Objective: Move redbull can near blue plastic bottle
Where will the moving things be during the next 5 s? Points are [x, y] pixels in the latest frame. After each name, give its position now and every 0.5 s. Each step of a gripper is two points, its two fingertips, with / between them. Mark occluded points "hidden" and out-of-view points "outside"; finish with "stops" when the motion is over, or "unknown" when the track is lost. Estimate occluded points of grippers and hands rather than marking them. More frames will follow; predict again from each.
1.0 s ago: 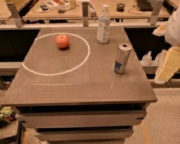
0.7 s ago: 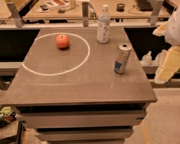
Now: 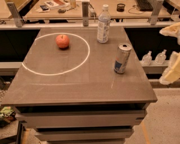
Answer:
robot gripper: [162, 82]/[161, 32] [166, 89]/[167, 40] [165, 91]/[167, 46] [160, 91]/[164, 50] [155, 91]/[161, 53] [147, 85]/[156, 51] [138, 80]/[150, 48] [131, 77]/[144, 47] [123, 76]/[135, 48] [119, 72]/[130, 50] [114, 68]/[124, 52]

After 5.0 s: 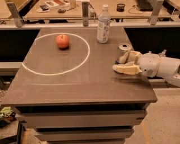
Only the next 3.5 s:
silver and blue Red Bull can: [122, 58] [123, 54] [126, 42] [129, 31] [129, 27] [126, 28] [122, 31] [117, 34]
robot gripper: [114, 68]/[124, 52] [115, 59]/[122, 50] [118, 46]/[125, 38] [121, 35]/[129, 27] [122, 31]/[129, 24] [119, 31]/[126, 24] [115, 34]/[122, 27] [112, 36]/[118, 30]

